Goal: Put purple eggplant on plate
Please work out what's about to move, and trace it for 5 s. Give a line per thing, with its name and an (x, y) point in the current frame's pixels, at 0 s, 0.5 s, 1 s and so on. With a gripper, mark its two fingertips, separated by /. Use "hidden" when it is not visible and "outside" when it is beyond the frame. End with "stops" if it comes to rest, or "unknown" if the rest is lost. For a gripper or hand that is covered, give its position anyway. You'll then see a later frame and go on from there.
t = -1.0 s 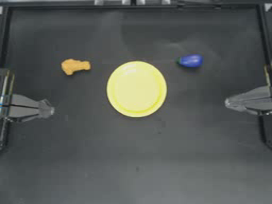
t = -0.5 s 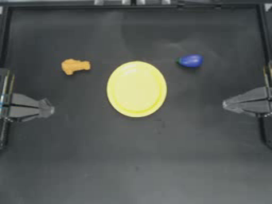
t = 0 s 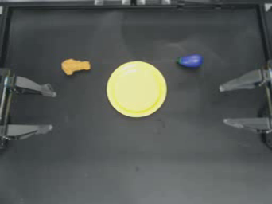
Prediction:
purple eggplant: (190, 61) (190, 61) (190, 61) (190, 61) (190, 61) (190, 61) (189, 63) (189, 65) (177, 64) (149, 80) (137, 92)
left gripper: (56, 95)/(52, 127) (56, 92)/(53, 126) (57, 91)/(53, 124) (57, 90)/(54, 124) (59, 89)/(57, 122) (59, 88)/(57, 120) (59, 87)/(57, 119) stops
right gripper: (220, 89)/(224, 121) (230, 54)/(225, 83) (218, 40)/(212, 65) (207, 34)/(202, 56) (198, 38)/(194, 58) (196, 43)/(191, 63) (194, 50)/(190, 67) (192, 57)/(189, 72) (182, 58)/(179, 72) (153, 73)/(153, 87) (141, 84)/(142, 99)

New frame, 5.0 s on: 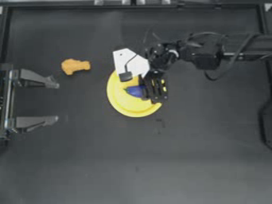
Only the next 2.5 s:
purple eggplant: (137, 92) (137, 90) (137, 89) (138, 85) stops
right gripper: (141, 84)/(142, 99) (140, 82)/(141, 97) (138, 80)/(140, 96) (137, 75)/(139, 91) (139, 67)/(141, 84) (148, 67)/(149, 86)

